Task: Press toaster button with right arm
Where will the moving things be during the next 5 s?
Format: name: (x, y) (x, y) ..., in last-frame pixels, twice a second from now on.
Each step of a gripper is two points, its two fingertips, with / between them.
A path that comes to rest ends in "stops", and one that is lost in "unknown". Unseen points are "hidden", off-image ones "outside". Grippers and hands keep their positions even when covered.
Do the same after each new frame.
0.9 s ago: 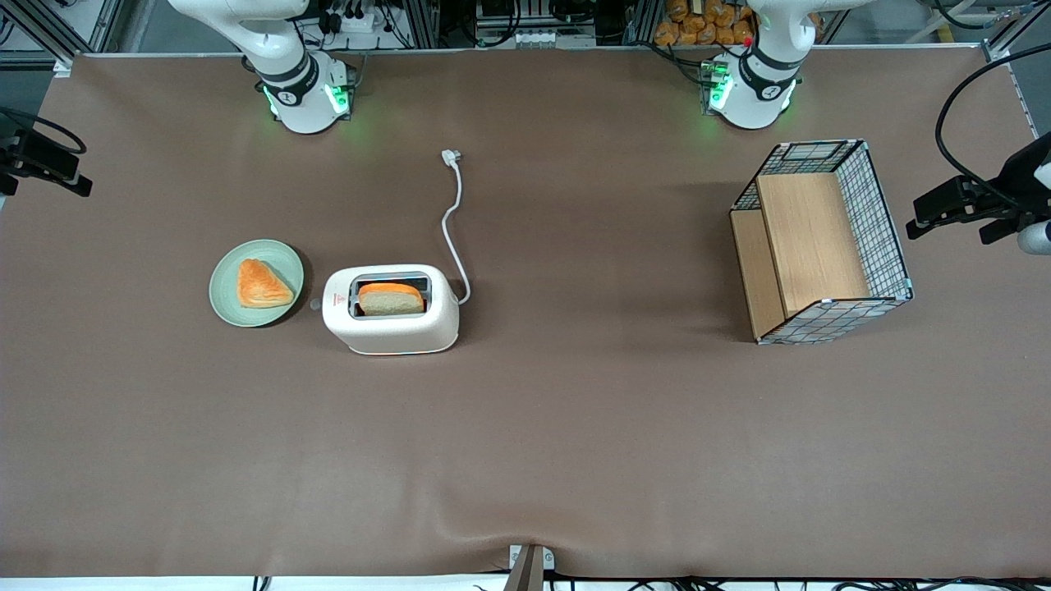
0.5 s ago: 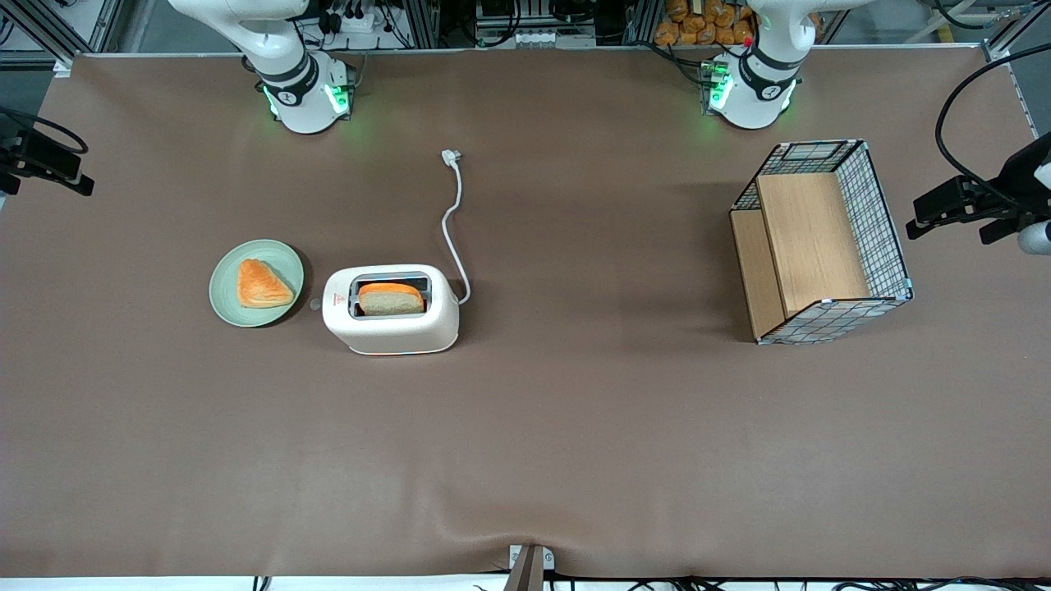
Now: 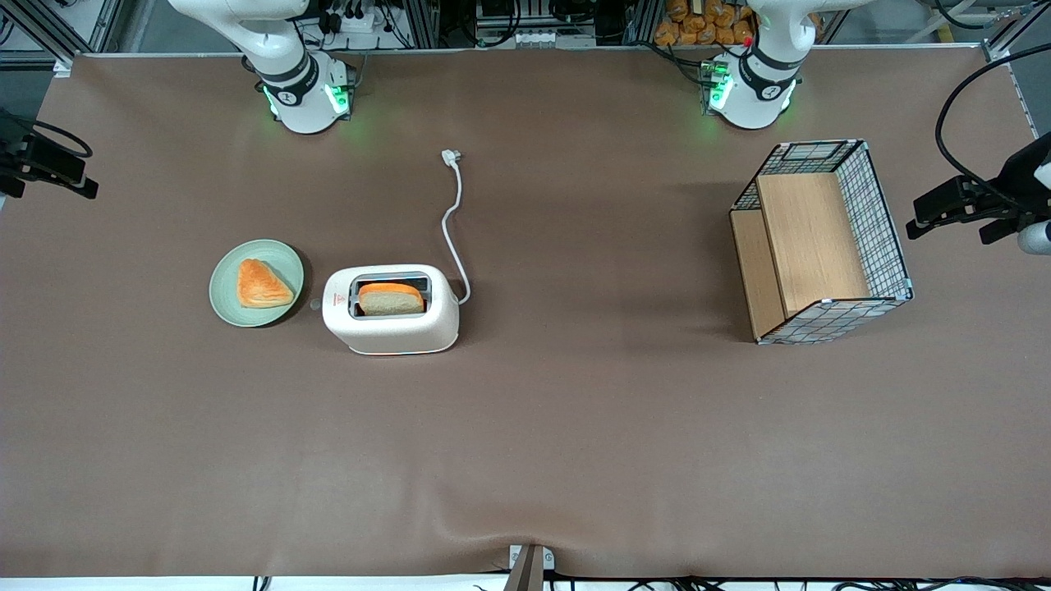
gripper: (27, 192)/(94, 192) (37, 189)/(103, 189) (69, 200)/(130, 199) (159, 227)/(190, 226) (241, 269)/(242, 269) (279, 290)/(279, 290) (301, 299)/(302, 299) (312, 299)/(312, 299) (317, 301)/(317, 301) stops

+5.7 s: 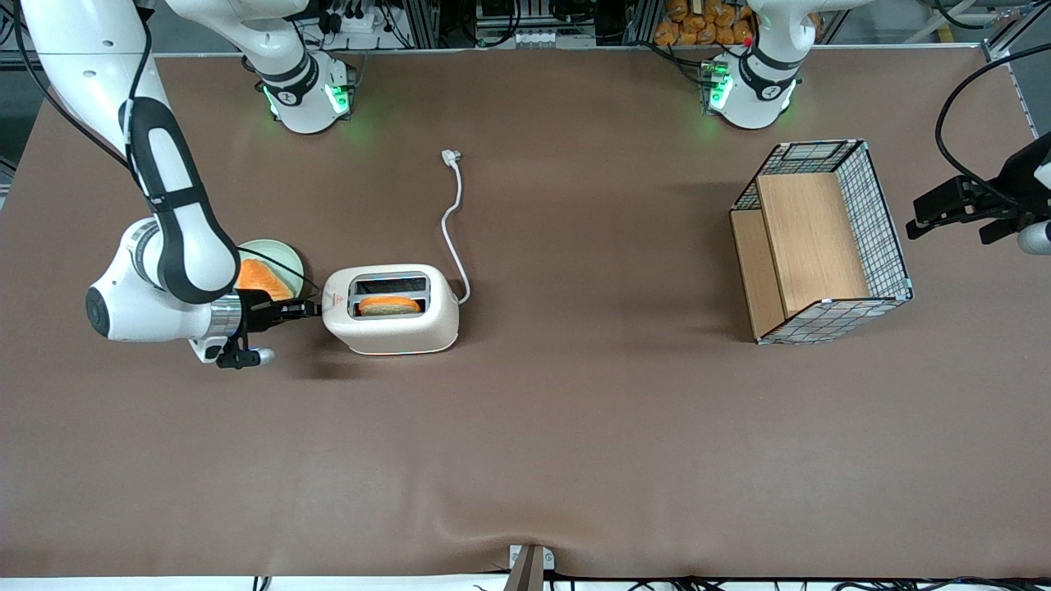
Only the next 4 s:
gripper: (325, 310)/(325, 310) (325, 309)/(325, 309) (316, 304)/(317, 304) (237, 294)/(265, 292) (121, 266)/(174, 261) (61, 223)/(120, 220) (30, 201)/(94, 202) (25, 180)/(90, 187) (28, 184)/(93, 191)

